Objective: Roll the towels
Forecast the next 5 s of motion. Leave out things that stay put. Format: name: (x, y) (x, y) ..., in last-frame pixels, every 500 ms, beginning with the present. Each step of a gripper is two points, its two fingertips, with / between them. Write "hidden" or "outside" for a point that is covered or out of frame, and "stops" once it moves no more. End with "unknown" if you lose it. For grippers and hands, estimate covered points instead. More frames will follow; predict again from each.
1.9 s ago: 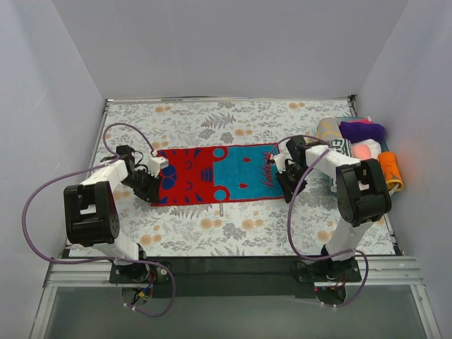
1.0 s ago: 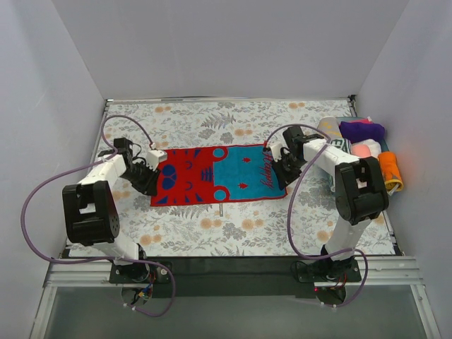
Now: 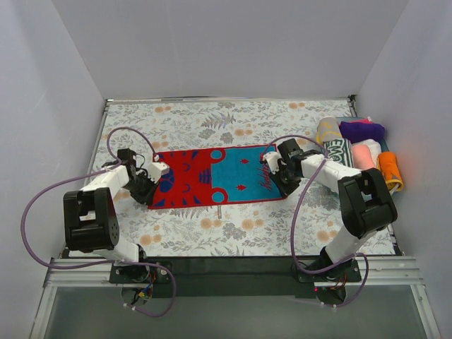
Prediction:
robot's left gripper: (150, 203)/(152, 204) (147, 207)/(149, 209) (147, 208)/(150, 210) (149, 166)/(154, 169) (151, 155)/(156, 158) (150, 153)/(157, 157) (151, 153)/(157, 155) (152, 156)/(158, 158) (154, 157)/(157, 158) (157, 158)/(158, 158) (154, 142)/(156, 143)
robot's right gripper: (282, 197)/(284, 195) (281, 201)/(283, 199) (281, 206)/(285, 203) (272, 162)/(281, 155) (278, 151)/(286, 147) (275, 156)/(281, 154) (276, 155)/(277, 155) (276, 155)/(277, 155) (276, 155)/(277, 155) (276, 155)/(277, 155) (280, 145)/(281, 145)

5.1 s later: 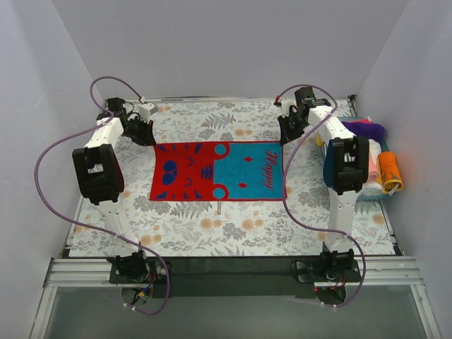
red and blue patterned towel: (218, 171) (218, 177) (218, 184) (218, 186) stops
robot's left gripper: (155, 143)/(156, 144) (146, 161)/(147, 162) (149, 185)/(150, 186) (150, 191)/(151, 191) (147, 178)/(148, 179) (149, 191)/(150, 192) (149, 191)/(150, 192) (145, 184)/(149, 188) (147, 178)/(151, 181) (154, 189)/(156, 190) (155, 172)/(157, 173)
robot's right gripper: (281, 144)/(282, 144) (285, 161)/(286, 160) (286, 181)/(287, 181) (286, 187)/(287, 187) (288, 178)/(289, 177) (287, 194)/(288, 194) (287, 195)/(288, 194) (285, 190)/(293, 185) (279, 180)/(284, 177) (278, 192)/(282, 190) (275, 170)/(278, 169)

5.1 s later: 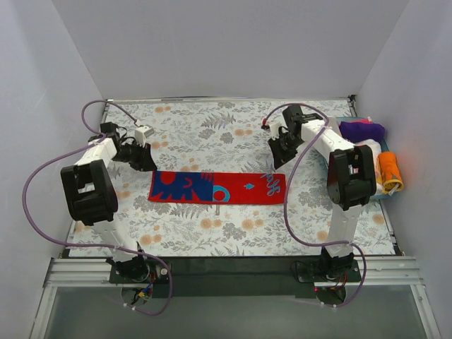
red and blue patterned towel: (217, 188) (220, 185) (218, 183) (218, 183) (225, 182) (224, 182) (221, 182) (219, 183) stops
robot's left gripper: (156, 168)/(158, 169) (156, 175)/(158, 176) (150, 165)/(157, 168) (149, 164)/(157, 167) (149, 165)/(157, 168) (152, 165)/(159, 168) (153, 166)/(160, 168) (153, 166)/(160, 169) (157, 167)/(162, 169) (160, 170)/(165, 173) (166, 174)/(171, 177)
robot's right gripper: (275, 168)/(277, 167) (277, 169)/(278, 169) (277, 161)/(287, 157) (278, 179)/(286, 176) (281, 179)/(282, 179) (281, 172)/(282, 171) (251, 178)/(252, 177) (239, 182)/(245, 181) (241, 164)/(245, 161) (237, 161)/(242, 157) (232, 173)/(235, 169)

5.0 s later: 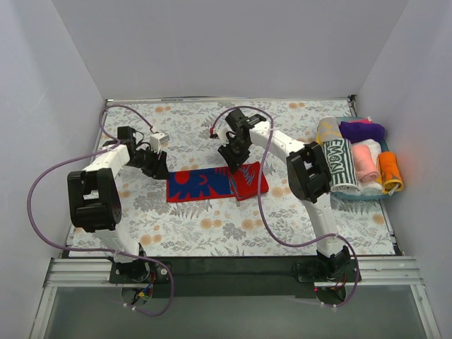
robot's right gripper: (232, 173)/(235, 169) (228, 179)/(233, 174) (232, 174)/(232, 173) (231, 166)/(232, 166) (227, 169)/(229, 167) (228, 164)/(234, 161) (234, 180)/(239, 178) (232, 190)/(237, 184) (232, 189)/(237, 182) (233, 191)/(236, 187) (233, 190)/(234, 189)

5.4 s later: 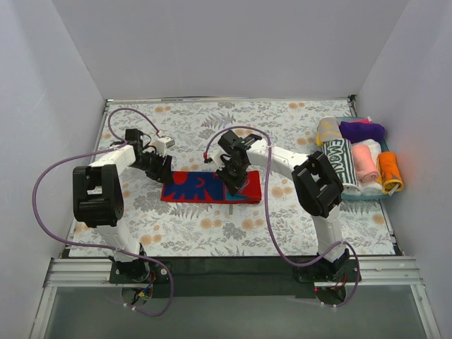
robot's left gripper: (169, 179)/(174, 182) (169, 179)/(174, 182) (169, 181)/(174, 183) (172, 181)/(174, 183) (175, 191)/(177, 193) (184, 164)/(186, 165) (190, 158)/(194, 161) (193, 167)/(197, 170) stops
robot's right gripper: (232, 195)/(233, 193) (229, 197)/(231, 195) (225, 195)/(228, 191) (227, 182)/(228, 181) (238, 173)/(241, 170) (248, 194)/(251, 193) (236, 195)/(238, 193) (240, 198)/(245, 195) (241, 203)/(245, 201) (240, 204)/(242, 203) (243, 210)/(244, 210)

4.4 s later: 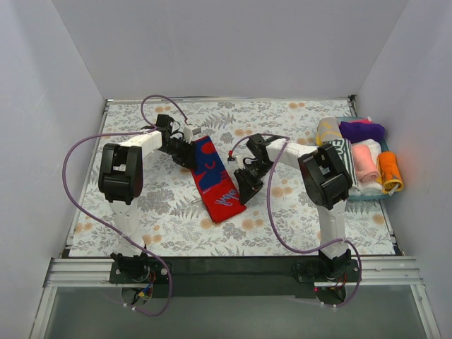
robot's left gripper: (194, 166)/(198, 169) (194, 166)/(198, 168) (194, 165)/(198, 167) (194, 155)/(198, 161) (211, 200)/(211, 212) (216, 211)/(214, 224) (222, 208)/(218, 230) (224, 212)/(223, 220) (219, 223)/(219, 225) (218, 219)/(218, 219) (217, 218)/(217, 219)
robot's right gripper: (240, 204)/(243, 202) (242, 209)/(243, 209) (242, 212)/(243, 211) (241, 207)/(243, 206) (222, 182)/(225, 180) (221, 196)/(224, 196) (220, 196)/(223, 196) (220, 196)/(224, 196) (251, 155)/(259, 152) (246, 205)/(250, 190) (228, 227)/(227, 213)

